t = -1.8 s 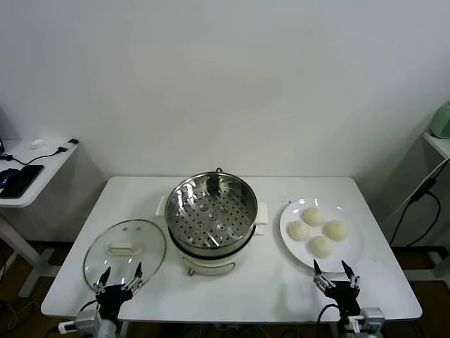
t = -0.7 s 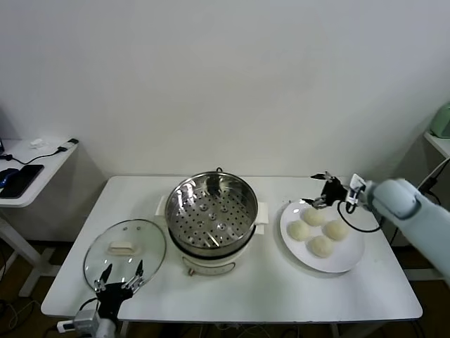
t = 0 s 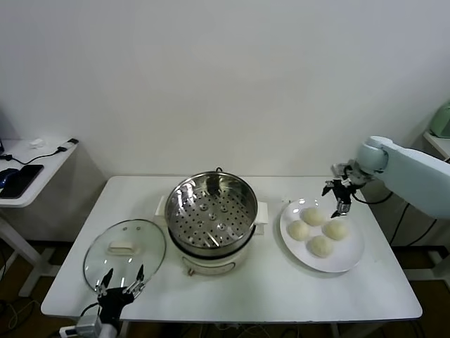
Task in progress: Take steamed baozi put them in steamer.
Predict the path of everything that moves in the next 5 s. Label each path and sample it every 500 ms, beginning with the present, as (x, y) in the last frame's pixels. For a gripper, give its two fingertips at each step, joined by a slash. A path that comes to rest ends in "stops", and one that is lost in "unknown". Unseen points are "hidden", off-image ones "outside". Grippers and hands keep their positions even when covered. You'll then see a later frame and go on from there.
white baozi: (314, 216) (314, 216) (314, 216) (284, 206) (255, 196) (225, 185) (220, 191) (216, 195) stops
robot's right gripper: (325, 198)/(332, 220) (316, 204)/(320, 225) (315, 207)/(317, 226) (314, 204)/(315, 218) (268, 162)/(276, 178) (214, 183)/(233, 193) (209, 191)/(227, 196) (208, 193)/(226, 198) (207, 185)/(231, 193) (262, 166)/(281, 185) (305, 196)/(314, 219)

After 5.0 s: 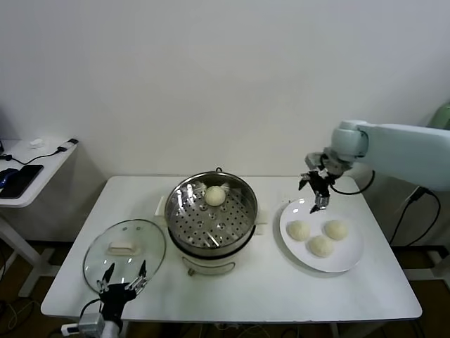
white baozi: (299, 230) (299, 230) (299, 230) (298, 216) (278, 196) (229, 189) (197, 204) (193, 209) (188, 213) stops
robot's right gripper: (305, 196)/(314, 219) (304, 216)/(310, 239) (300, 220)/(303, 242) (300, 217)/(303, 235) (280, 177)/(282, 195) (219, 183)/(220, 203) (196, 201)/(196, 221) (191, 205)/(191, 224) (199, 194)/(201, 218) (263, 180)/(269, 204) (322, 206)/(329, 231)

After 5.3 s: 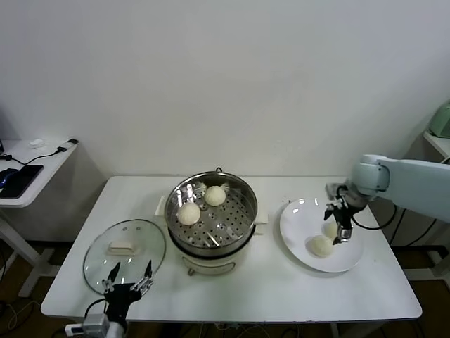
white baozi: (321, 246) (321, 246) (320, 246) (319, 242) (304, 217) (247, 178) (217, 218) (207, 236) stops
robot's right gripper: (328, 223)/(335, 247) (323, 233)/(328, 257) (320, 234)/(324, 255) (320, 236)/(324, 253) (307, 200)/(314, 217) (238, 174)/(253, 188) (208, 218)/(229, 224) (199, 237)/(220, 240) (194, 230)/(223, 235) (253, 178)/(276, 196) (321, 188)/(335, 211)

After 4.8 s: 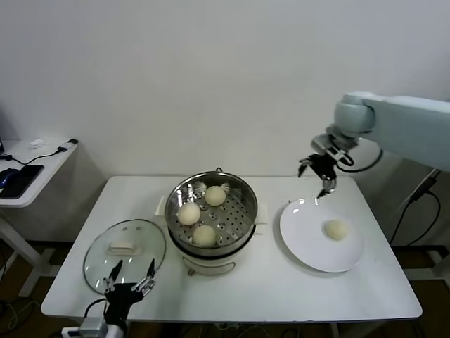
white baozi: (336, 230) (336, 230) (336, 230) (336, 230) (326, 212) (317, 194) (273, 189) (240, 204) (234, 214) stops
robot's left gripper: (120, 261)/(152, 260) (119, 267)/(151, 266) (121, 270)/(152, 269) (121, 269)/(152, 268) (121, 268)/(152, 267) (122, 265)/(154, 264) (126, 257)/(157, 256) (126, 255)/(157, 254) (125, 254)/(156, 253) (120, 252)/(151, 251) (117, 250)/(148, 248)
robot's right gripper: (304, 179)/(321, 201) (333, 200)/(345, 222) (336, 215)/(345, 237) (335, 219)/(342, 239) (337, 222)/(342, 236) (329, 199)/(334, 213) (271, 175)/(275, 190) (239, 198)/(242, 213) (237, 207)/(239, 222) (237, 198)/(241, 223) (246, 155)/(242, 180)

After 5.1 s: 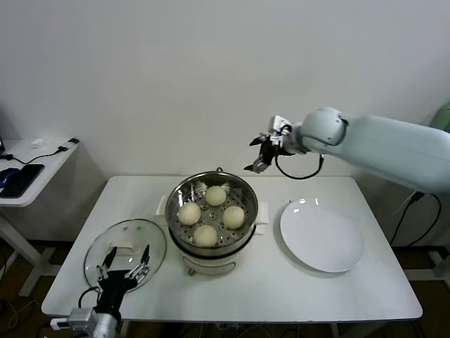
glass lid with white handle: (124, 256) (124, 256) (124, 256) (124, 256) (124, 256) (124, 256) (124, 256) (124, 256) (118, 256) (128, 238) (138, 221)
robot's left gripper: (115, 249)/(147, 247) (111, 251)/(142, 249) (103, 250)/(135, 248) (82, 250)/(116, 253) (89, 250)/(109, 261) (106, 243)/(119, 257) (111, 233)/(120, 247) (115, 238)/(119, 245) (114, 240)/(114, 241) (85, 223)/(86, 224) (92, 194)/(94, 195)
robot's right gripper: (253, 147)/(246, 171) (302, 146)/(284, 162) (337, 189)/(314, 195) (347, 228)/(322, 228) (347, 239)/(323, 237) (346, 238)/(321, 236) (346, 238)/(322, 237) (342, 238)/(317, 237) (339, 239)/(314, 238) (341, 238)/(316, 237) (345, 239)/(318, 239)

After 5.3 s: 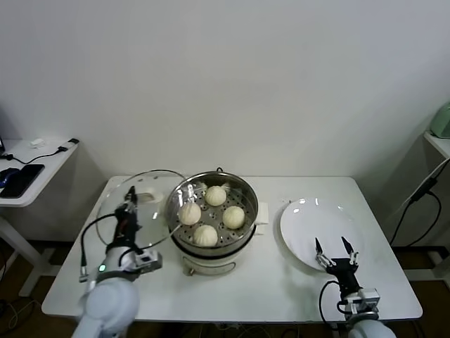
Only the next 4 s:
glass lid with white handle: (144, 210) (191, 206) (213, 208) stops
robot's left gripper: (125, 188)/(127, 190) (175, 184)/(176, 186) (202, 186)/(203, 187) (206, 189)/(206, 190) (207, 189)/(207, 191) (205, 184)/(209, 198) (178, 177)/(202, 194) (112, 199)/(145, 203) (102, 229)/(132, 229)
robot's right gripper: (344, 239)/(318, 240) (351, 244)/(324, 244) (354, 244)/(327, 244) (357, 243)/(330, 241) (357, 242)/(329, 240) (353, 241)/(326, 240) (351, 241)/(323, 240) (350, 237)/(322, 236) (346, 237)/(319, 236)

